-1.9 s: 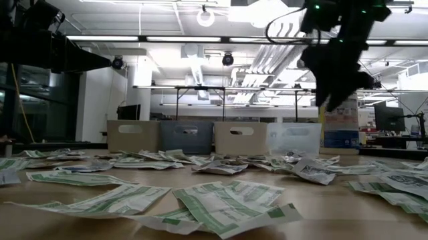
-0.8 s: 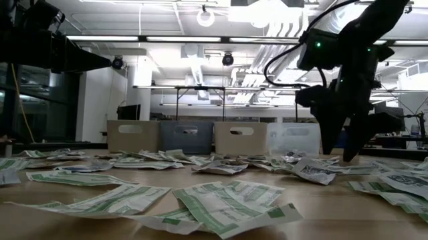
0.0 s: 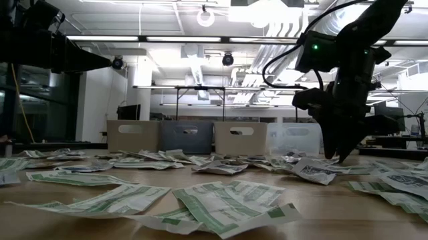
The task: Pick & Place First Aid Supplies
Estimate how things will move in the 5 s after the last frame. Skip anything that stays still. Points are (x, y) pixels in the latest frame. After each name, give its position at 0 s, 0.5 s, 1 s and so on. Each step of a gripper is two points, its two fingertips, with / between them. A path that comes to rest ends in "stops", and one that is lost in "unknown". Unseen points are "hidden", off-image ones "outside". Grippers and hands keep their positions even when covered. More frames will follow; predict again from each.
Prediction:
small white packet: (326, 161) (323, 163) (299, 132) (277, 106) (257, 105) (242, 114) hidden hidden hidden hidden hidden
robot's right gripper: (328, 160)/(336, 163) (332, 162)/(333, 162) (322, 141)/(322, 141) (289, 100)/(289, 100) (263, 98)/(263, 98) (246, 111)/(246, 111) (243, 114)/(248, 117) (254, 105)/(261, 110) (294, 124)/(302, 129) (302, 146)/(311, 150) (301, 153)/(310, 157)

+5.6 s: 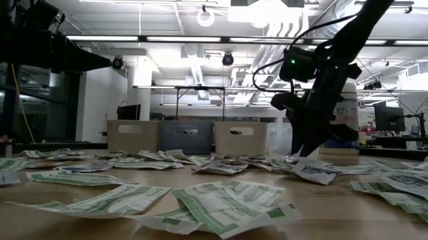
small shiny foil packet: (294, 157) (294, 159) (286, 148) (281, 143) (258, 122) (248, 103) (244, 112) (243, 123) hidden hidden hidden
robot's right gripper: (294, 157)/(300, 160) (299, 160)/(299, 160) (291, 142)/(291, 142) (288, 138)/(288, 138) (267, 120)/(267, 120) (253, 93)/(253, 93) (252, 107)/(252, 107) (250, 119)/(250, 119) (247, 114)/(252, 118) (262, 99)/(268, 105) (252, 116)/(246, 117)

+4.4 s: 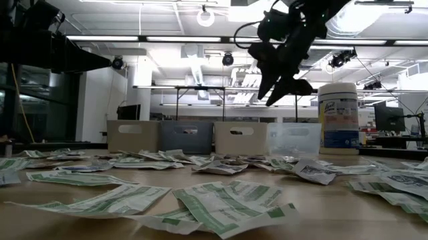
small flat sachet: (233, 158) (233, 158) (233, 158) (233, 158) (234, 158) (235, 155) (234, 142) (234, 122) (236, 111) (235, 113) (231, 121)
robot's right gripper: (260, 99)/(267, 105) (257, 110)/(253, 113) (243, 145)/(235, 142) (237, 153)/(229, 148) (236, 160)/(228, 154) (237, 160)/(236, 160) (235, 145)/(235, 145) (233, 117)/(233, 117) (238, 107)/(238, 107) (235, 111)/(235, 111) (228, 120)/(228, 120)

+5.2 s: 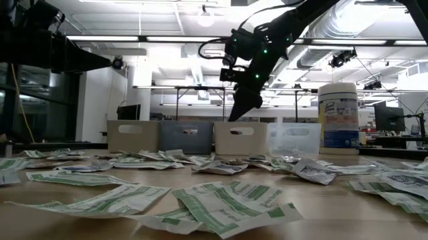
small grey sachet: (256, 158) (256, 158) (256, 158) (256, 158) (256, 158) (255, 159) (252, 156) (245, 141) (245, 122) (245, 115) (245, 122)
robot's right gripper: (231, 121)/(231, 121) (231, 116)/(233, 115) (250, 112)/(256, 115) (252, 132)/(260, 134) (252, 148)/(260, 149) (249, 161)/(257, 161) (249, 161)/(250, 161) (237, 131)/(237, 131) (237, 101)/(237, 101) (244, 114)/(244, 114) (245, 123)/(243, 122)

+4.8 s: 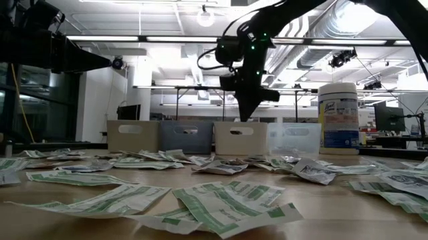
robot's right gripper: (245, 121)/(245, 121) (244, 123)/(240, 121) (241, 114)/(241, 113) (241, 107)/(243, 107) (247, 100)/(250, 101) (246, 99)/(249, 100) (245, 92)/(248, 95) (286, 95)/(290, 100) (379, 131)/(393, 136) outside outside

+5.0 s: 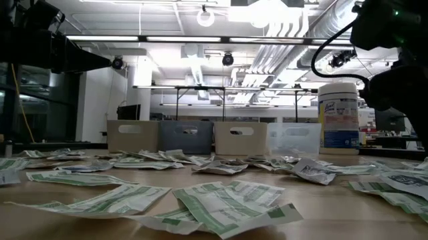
green and white bandage packet: (399, 167) (399, 167) (399, 167) (399, 167) (399, 167) (400, 166) (401, 165) (404, 146) (412, 165) stops
robot's right gripper: outside outside outside outside outside outside outside (403, 119)/(403, 119) (400, 119)/(400, 119) (406, 133)/(414, 138) (403, 151)/(412, 153)

